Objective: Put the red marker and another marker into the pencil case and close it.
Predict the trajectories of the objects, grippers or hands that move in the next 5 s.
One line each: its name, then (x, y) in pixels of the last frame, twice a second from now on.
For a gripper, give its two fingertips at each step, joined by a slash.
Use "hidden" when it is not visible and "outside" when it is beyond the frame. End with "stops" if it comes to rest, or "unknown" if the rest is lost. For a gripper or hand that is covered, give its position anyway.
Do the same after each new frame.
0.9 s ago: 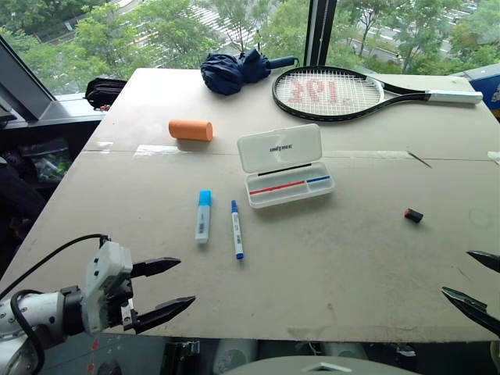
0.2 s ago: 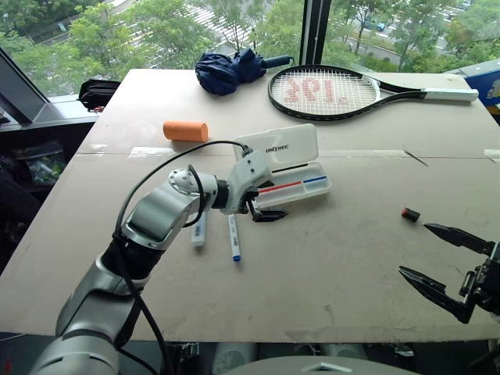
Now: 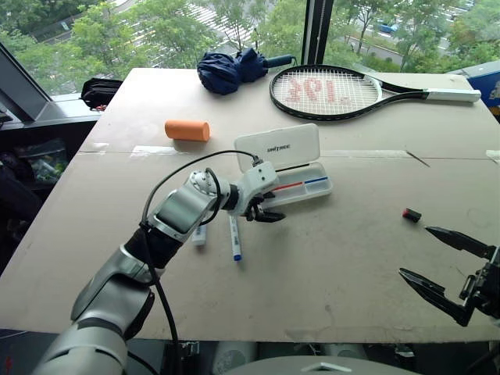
translucent white pencil case: (284, 166) (305, 180) (330, 193) (327, 194) stops
white marker with dark blue cap: (234, 230) (239, 229) (237, 230) (238, 229) (239, 229) (240, 228) (239, 229) (257, 220) (303, 207) (314, 204) (316, 202)
left gripper: (276, 195)/(286, 216) (291, 211)/(294, 217) (306, 221)/(309, 227) (280, 213)/(289, 220) (254, 204)/(269, 213) (233, 211)/(252, 215) (238, 215)/(249, 216) (261, 210)/(268, 212) (312, 203)/(315, 209) (265, 199)/(277, 205) (194, 196)/(217, 202)
right gripper: (424, 227)/(398, 270) (432, 236)/(401, 276) (441, 248)/(406, 286) (425, 235)/(396, 276) (409, 222)/(387, 266) (392, 217)/(379, 265) (391, 221)/(378, 270) (400, 225)/(383, 271) (423, 231)/(398, 275) (401, 226)/(380, 272) (369, 216)/(355, 268)

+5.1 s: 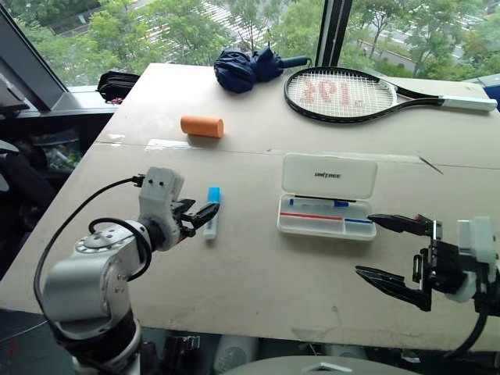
translucent white pencil case: (328, 197) (325, 198) (324, 197) (321, 196) (321, 196) (321, 196) (321, 196) (321, 196) (321, 196) (321, 196) (316, 196)
white marker with dark blue cap: (319, 203) (316, 204) (315, 203) (312, 204) (312, 205) (310, 205) (312, 204) (314, 204) (312, 204) (312, 204) (308, 204)
light blue highlighter: (212, 213) (202, 213) (289, 197) (299, 208) (303, 218) (305, 225) (307, 225) (309, 224) (308, 224) stops
small red and black eraser: (424, 221) (420, 220) (419, 219) (416, 217) (416, 217) (414, 216) (415, 217) (416, 218) (361, 222) (351, 230) (347, 228)
left gripper: (196, 201)/(220, 204) (197, 216)/(209, 217) (280, 195)/(284, 206) (290, 198)/(293, 216) (297, 200)/(297, 225) (299, 198)/(300, 232) (288, 213)/(293, 253) (277, 228)/(286, 274) (245, 241)/(252, 287) (245, 237)/(255, 280) (243, 231)/(255, 273)
right gripper: (366, 216)/(355, 267) (373, 233)/(364, 282) (398, 239)/(379, 284) (411, 238)/(386, 279) (421, 236)/(391, 273) (437, 230)/(400, 258) (423, 222)/(404, 240) (409, 214)/(408, 222) (354, 217)/(355, 227) (345, 213)/(345, 241) (371, 125)/(370, 129)

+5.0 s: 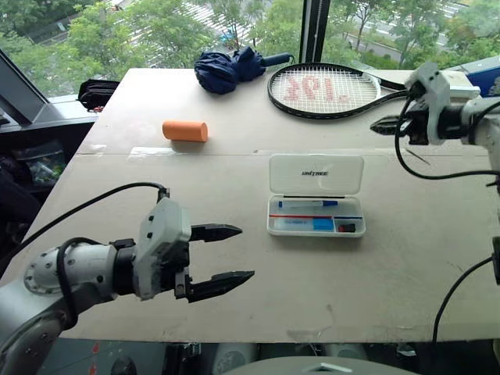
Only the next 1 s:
translucent white pencil case: (316, 196) (316, 205) (316, 216)
right gripper: (371, 125)/(370, 129) (350, 162)/(349, 167) (320, 220)/(320, 227)

